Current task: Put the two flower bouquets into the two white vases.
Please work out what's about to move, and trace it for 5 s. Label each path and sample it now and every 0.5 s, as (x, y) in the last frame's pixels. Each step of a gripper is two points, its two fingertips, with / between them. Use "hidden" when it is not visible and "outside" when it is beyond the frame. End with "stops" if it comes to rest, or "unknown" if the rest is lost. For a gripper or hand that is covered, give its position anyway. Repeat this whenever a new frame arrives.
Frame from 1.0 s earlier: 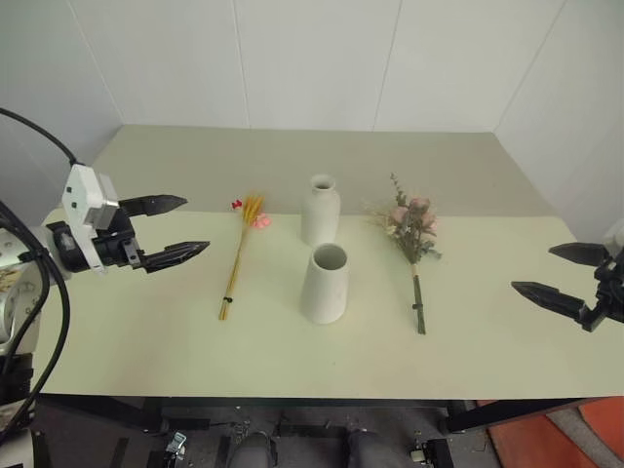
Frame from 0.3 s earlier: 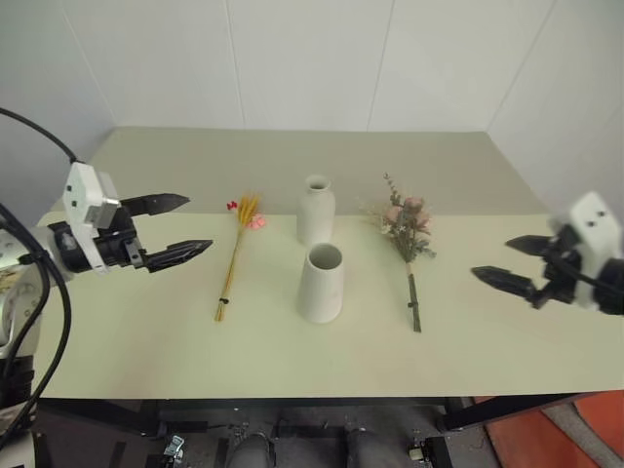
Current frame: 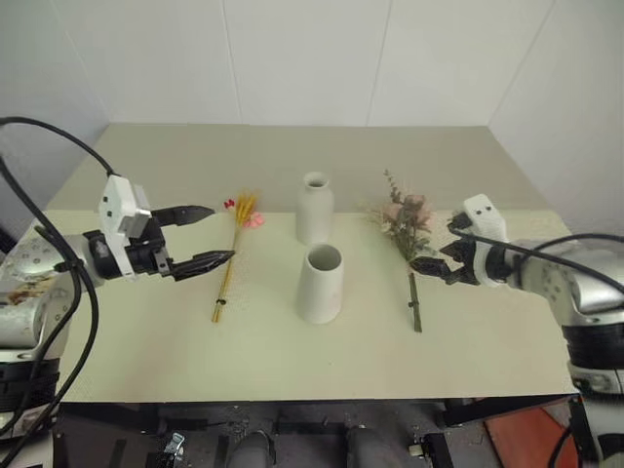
pink rose bouquet: (409, 240) (409, 240) (395, 242) (405, 73) (373, 29) (343, 60) (336, 60) (338, 52) (327, 59) (322, 75) (322, 103)
left gripper: (215, 212)/(236, 253) (218, 219)/(240, 259) (215, 223)/(237, 263) (208, 213)/(230, 254) (201, 210)/(223, 252) (190, 212)/(215, 254) (188, 212)/(214, 254) (187, 210)/(214, 253) (190, 208)/(216, 252) (188, 206)/(215, 249) (191, 203)/(217, 245)
right gripper: (439, 251)/(409, 263) (413, 248)/(390, 266) (404, 254)/(399, 260) (406, 115)/(399, 120) (362, 47)/(354, 44) (331, 92)/(323, 89) (324, 95)/(317, 93) (326, 86)/(319, 83) (320, 93)/(312, 91) (319, 110)/(298, 109) (328, 126)/(286, 131)

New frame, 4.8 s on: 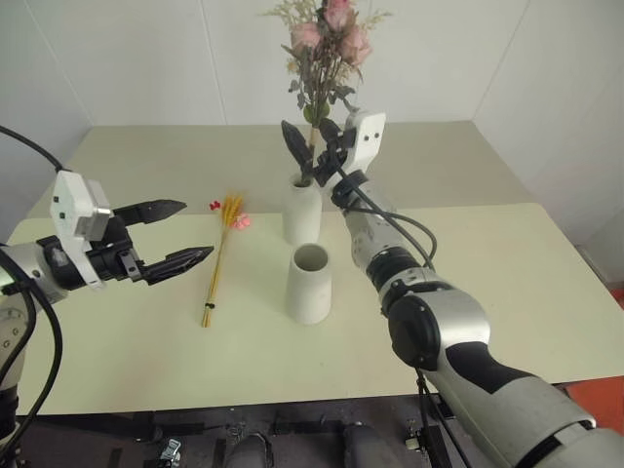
pink rose bouquet: (322, 88) (322, 125) (313, 129) (304, 133) (312, 139) (318, 139) (324, 139) (327, 139) (332, 141) stops
yellow wheat bouquet: (223, 251) (227, 250) (227, 250) (227, 250) (228, 249) (230, 248) (232, 248) (237, 213) (238, 99) (287, 72) (371, 127)
left gripper: (187, 205)/(214, 248) (198, 201)/(223, 241) (198, 208)/(223, 247) (199, 215)/(222, 253) (202, 223)/(226, 256) (212, 237)/(235, 258) (224, 251)/(241, 260) (234, 230)/(238, 233) (242, 118)/(247, 122) (285, 106)/(290, 110) (349, 190)/(353, 195)
right gripper: (323, 119)/(283, 121) (336, 137)/(291, 145) (343, 153)/(309, 172) (349, 169)/(327, 199) (382, 180)/(362, 214) (419, 186)/(397, 219) (451, 193)/(427, 226) (469, 210)/(451, 251) (478, 234)/(460, 280) (481, 250)/(457, 295) (486, 261)/(457, 304)

